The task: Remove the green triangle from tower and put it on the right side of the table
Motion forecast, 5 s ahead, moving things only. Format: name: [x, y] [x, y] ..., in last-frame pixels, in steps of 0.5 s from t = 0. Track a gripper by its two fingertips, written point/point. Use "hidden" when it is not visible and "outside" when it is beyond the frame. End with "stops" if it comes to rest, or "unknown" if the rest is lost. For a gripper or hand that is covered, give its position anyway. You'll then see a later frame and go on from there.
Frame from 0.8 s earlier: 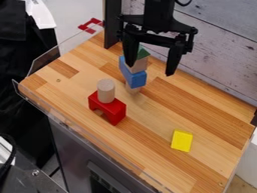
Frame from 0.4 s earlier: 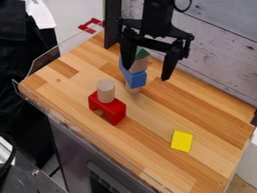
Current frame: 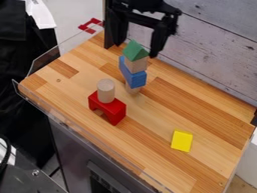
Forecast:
green triangular block: [136, 51] [136, 51] [136, 51] [135, 51] [133, 50] [131, 48] [131, 45] [151, 51] [188, 84] [206, 114] [206, 122]
black robot gripper: [118, 45]/[153, 57] [111, 36]/[140, 48] [117, 31]/[144, 43] [116, 36]/[140, 47] [117, 43]/[140, 52] [118, 47]/[140, 56] [123, 43]/[141, 51] [144, 49]/[162, 57] [179, 80]/[200, 90] [195, 109]/[218, 120] [193, 115]/[218, 127]

